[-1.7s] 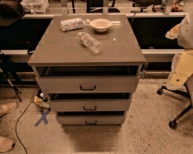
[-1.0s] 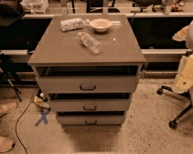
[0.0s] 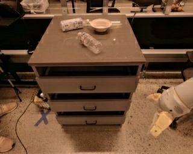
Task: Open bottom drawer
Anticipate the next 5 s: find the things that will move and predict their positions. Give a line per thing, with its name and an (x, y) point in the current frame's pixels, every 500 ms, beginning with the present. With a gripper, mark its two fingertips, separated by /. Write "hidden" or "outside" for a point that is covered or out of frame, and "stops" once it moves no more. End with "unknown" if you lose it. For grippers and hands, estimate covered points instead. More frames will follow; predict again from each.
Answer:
robot gripper with yellow fingers: (147, 98)/(152, 135) (146, 100)/(150, 136) (144, 106)/(146, 141) (138, 113)/(138, 147) (124, 116)/(121, 148) (126, 115)/(122, 146) (124, 115)/(121, 145) (121, 115)/(120, 144) (119, 117)/(121, 145) stops

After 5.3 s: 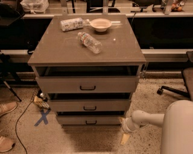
robot gripper with yellow fingers: (119, 118)/(122, 144) (116, 117)/(120, 142) (112, 116)/(117, 140) (109, 114)/(114, 139) (109, 112)/(111, 137) (109, 113)/(109, 133) (109, 114)/(108, 130) (109, 115)/(108, 125) (109, 118)/(108, 125) stops

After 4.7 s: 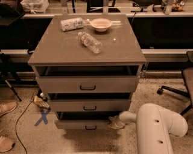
grey drawer with black handle: (90, 121) (90, 122) (90, 122) (90, 122) (90, 123) (90, 123) (90, 123) (90, 123) (90, 124) (90, 125) (90, 126)
robot gripper with yellow fingers: (109, 118)/(108, 125) (109, 119)/(108, 127) (109, 119)/(108, 127) (109, 120)/(108, 129) (109, 121)/(109, 133) (109, 116)/(110, 139) (108, 116)/(109, 138) (108, 119)/(109, 136) (109, 123)/(109, 134) (110, 125)/(110, 134) (110, 127)/(110, 136)

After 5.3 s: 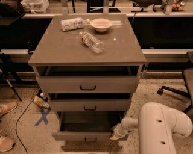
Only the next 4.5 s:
grey drawer with black handle: (90, 127) (90, 127) (90, 127) (90, 127) (90, 127) (90, 129) (90, 130) (90, 132) stops
robot gripper with yellow fingers: (111, 129)/(110, 138) (111, 129)/(110, 138) (111, 129)/(110, 138) (112, 127)/(111, 146) (112, 125)/(113, 151) (112, 131)/(112, 148) (111, 136)/(111, 145) (113, 136)/(114, 152) (116, 132)/(118, 153) (118, 132)/(120, 153)

